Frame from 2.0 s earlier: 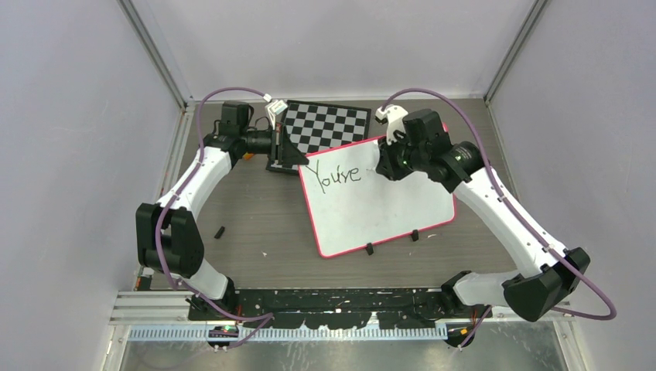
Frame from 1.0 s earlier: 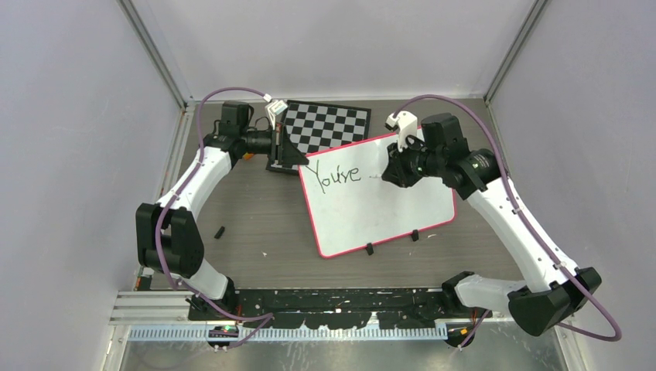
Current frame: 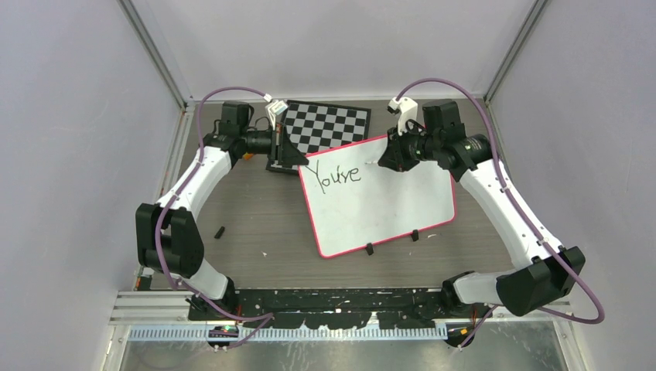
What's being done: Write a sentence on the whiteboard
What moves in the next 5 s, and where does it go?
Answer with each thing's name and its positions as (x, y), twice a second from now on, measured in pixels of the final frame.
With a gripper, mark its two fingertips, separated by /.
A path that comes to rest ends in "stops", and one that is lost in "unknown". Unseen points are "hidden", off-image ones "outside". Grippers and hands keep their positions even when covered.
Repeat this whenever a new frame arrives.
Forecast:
white marker pen: (378, 163) (381, 161) (382, 166) (387, 174) (389, 170) (390, 169) (392, 170) (391, 168) (391, 167) (395, 166) (396, 165)
robot's right gripper: (381, 162)/(383, 161) (383, 161)/(385, 160) (383, 164)/(386, 162) (388, 175)/(390, 173) (392, 166)/(394, 165) (390, 169)/(393, 167) (394, 170)/(397, 168) (393, 165)/(396, 164) (391, 166)/(394, 164) (397, 165)/(400, 164) (397, 163)/(399, 162)

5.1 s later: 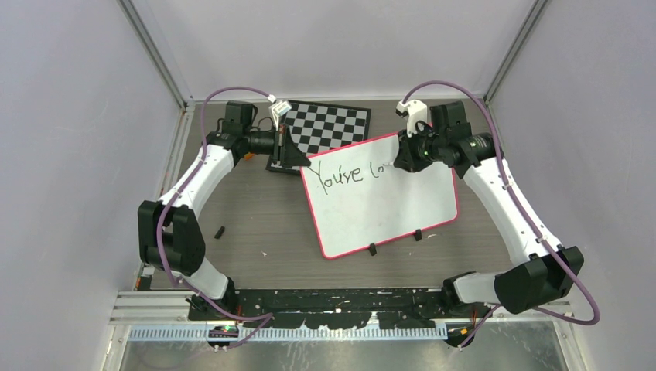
white marker pen: (396, 165) (400, 165) (401, 162) (403, 166) (405, 164) (407, 162) (404, 167) (414, 166) stops
robot's right gripper: (397, 163)/(400, 162) (402, 169)/(405, 168) (403, 160)/(405, 159) (406, 166)/(408, 164) (409, 164)/(411, 162) (407, 159)/(410, 158) (406, 167)/(408, 165) (415, 166)/(418, 165) (416, 159)/(419, 158) (412, 160)/(415, 159) (419, 163)/(422, 162)

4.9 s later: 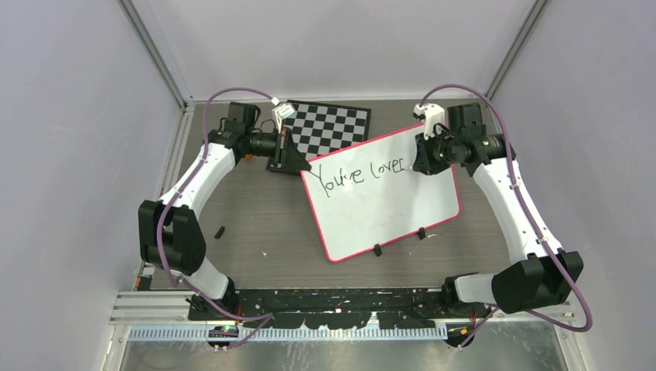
white marker pen: (415, 168) (418, 152) (418, 144) (419, 159) (421, 167) (418, 175) (398, 191) (385, 201) (427, 170) (426, 158) (425, 166)
robot's left gripper: (311, 167)/(312, 167) (311, 167)/(312, 167) (311, 167)/(312, 168) (311, 168)/(311, 169) (312, 167)/(312, 168) (312, 164)/(313, 165) (309, 170)/(314, 173) (309, 178)/(314, 181) stops
robot's right gripper: (417, 167)/(419, 166) (419, 151)/(422, 150) (420, 142)/(422, 141) (420, 159)/(423, 157) (424, 167)/(426, 166) (421, 171)/(423, 169) (406, 187)/(408, 186) (385, 200)/(387, 198) (428, 170)/(431, 169) (428, 156)/(431, 156) (427, 162)/(430, 161)

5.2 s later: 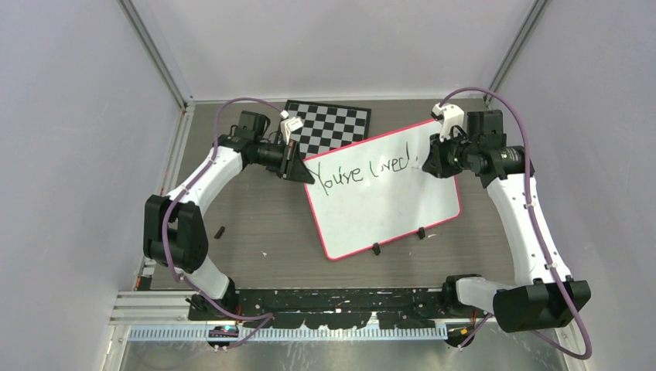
white marker pen: (424, 168) (388, 202) (367, 216) (360, 216) (355, 216) (353, 218) (354, 219) (359, 217) (359, 217) (364, 219) (363, 208)
robot's right gripper: (425, 168)/(427, 167) (386, 206)/(387, 204) (368, 211)/(370, 209) (361, 214)/(363, 212) (357, 216)/(359, 214) (351, 216)/(353, 214) (357, 221)/(358, 219) (360, 216)/(362, 213) (360, 215)/(362, 212) (365, 218)/(367, 215) (365, 204)/(367, 202)

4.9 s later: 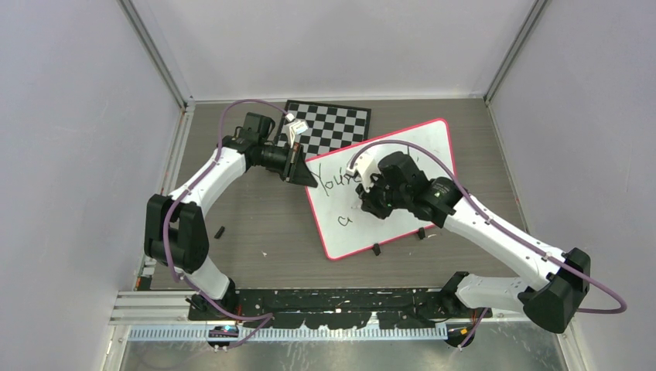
white marker pen: (363, 207) (364, 211) (370, 218) (369, 212) (374, 216) (376, 210) (381, 217) (385, 210) (387, 208) (384, 210) (389, 214)
robot's right gripper: (364, 206)/(366, 204) (365, 210)/(367, 207) (372, 218)/(374, 215) (370, 212)/(372, 209) (376, 216)/(378, 214) (378, 209)/(380, 206) (383, 217)/(385, 215) (386, 208)/(388, 206) (389, 206)/(391, 204) (386, 209)/(389, 207) (391, 213)/(393, 211)

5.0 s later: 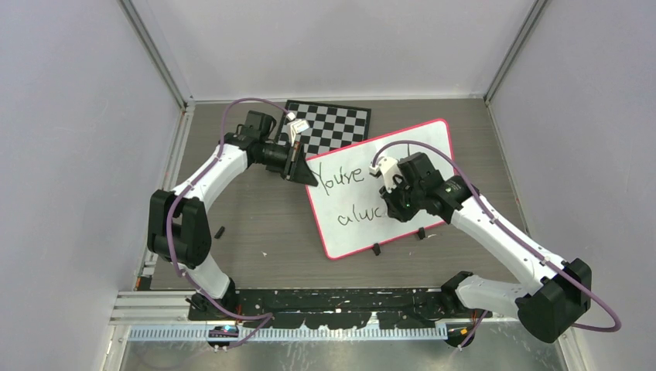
white marker pen: (390, 214) (391, 209) (394, 208) (397, 206) (399, 206) (402, 200) (403, 212) (398, 212) (402, 207) (407, 202) (410, 200)
robot's right gripper: (391, 213)/(393, 211) (392, 208)/(395, 206) (396, 210)/(398, 208) (396, 201)/(398, 199) (401, 205)/(403, 203) (403, 197)/(405, 195) (405, 212)/(407, 210) (395, 212)/(397, 210) (414, 197)/(417, 195) stops

